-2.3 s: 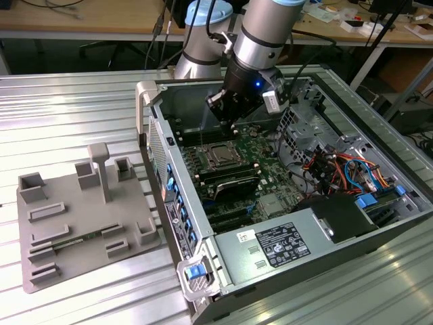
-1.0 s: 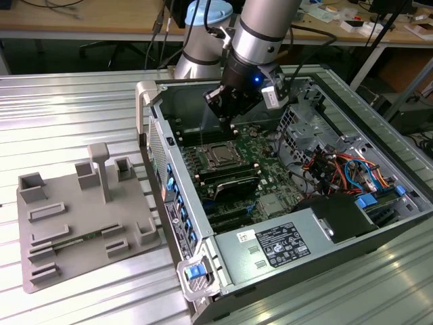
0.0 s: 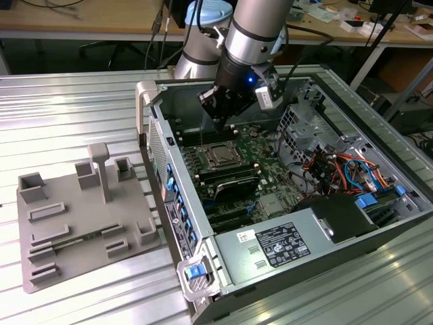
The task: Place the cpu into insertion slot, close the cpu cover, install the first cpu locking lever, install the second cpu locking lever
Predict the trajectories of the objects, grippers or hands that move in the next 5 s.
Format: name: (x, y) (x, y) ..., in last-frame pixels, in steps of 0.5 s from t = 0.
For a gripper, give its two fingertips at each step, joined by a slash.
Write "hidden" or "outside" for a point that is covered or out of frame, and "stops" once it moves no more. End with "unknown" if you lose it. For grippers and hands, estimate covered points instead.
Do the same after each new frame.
gripper: (219, 126)/(219, 126) (217, 126)/(216, 126) (215, 127)/(215, 127) (213, 127)/(213, 127) (212, 127)/(211, 127) (210, 127)/(210, 127) (207, 128)/(207, 128) (203, 129)/(203, 129) (201, 129)/(201, 129) stops

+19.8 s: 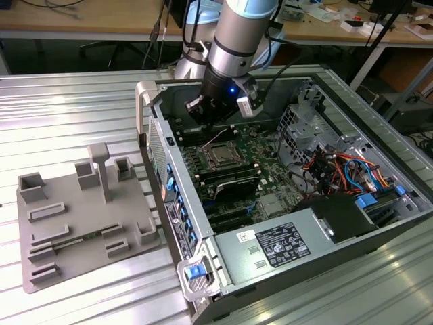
gripper: (207, 131)/(207, 131) (208, 131)/(207, 131) (209, 132)/(208, 132) (210, 132)/(209, 132) (210, 132)/(210, 132) (211, 133)/(211, 133) (211, 134)/(211, 134) (212, 135)/(211, 135) (212, 135)/(212, 135) (215, 135)/(214, 135) (217, 135)/(217, 135)

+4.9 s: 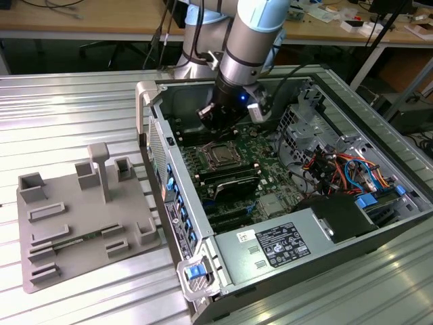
gripper: (216, 135)/(216, 135) (219, 135)/(219, 135) (222, 136)/(221, 136) (223, 136)/(223, 136) (225, 138)/(225, 138) (226, 138)/(225, 138) stops

